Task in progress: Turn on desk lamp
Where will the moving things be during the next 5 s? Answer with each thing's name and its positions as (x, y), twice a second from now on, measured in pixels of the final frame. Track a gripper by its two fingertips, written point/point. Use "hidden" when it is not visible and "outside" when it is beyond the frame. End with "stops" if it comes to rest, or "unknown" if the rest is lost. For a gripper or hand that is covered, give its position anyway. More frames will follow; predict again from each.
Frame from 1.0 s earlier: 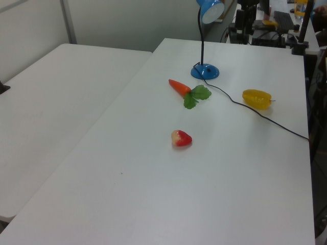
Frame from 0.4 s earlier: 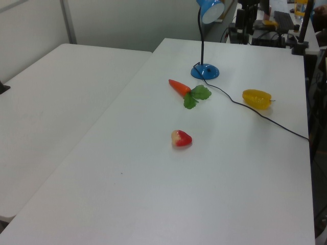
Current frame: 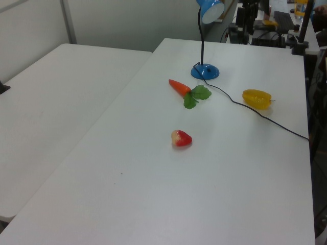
gripper: (249, 32)/(241, 37) (247, 35)/(244, 37) (244, 36)/(244, 36) (236, 47)/(236, 47) (228, 57)/(227, 57) (220, 63)/(220, 63) (214, 60)/(214, 60) (210, 66)/(210, 66) (208, 67)/(208, 67) stops

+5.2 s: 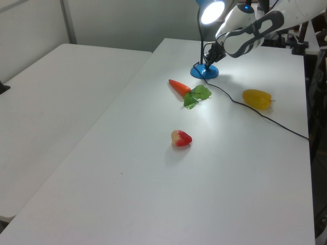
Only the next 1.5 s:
gripper: (207, 67)/(207, 67) (206, 66)/(205, 66) (213, 66)/(212, 66) (234, 58)/(233, 59)

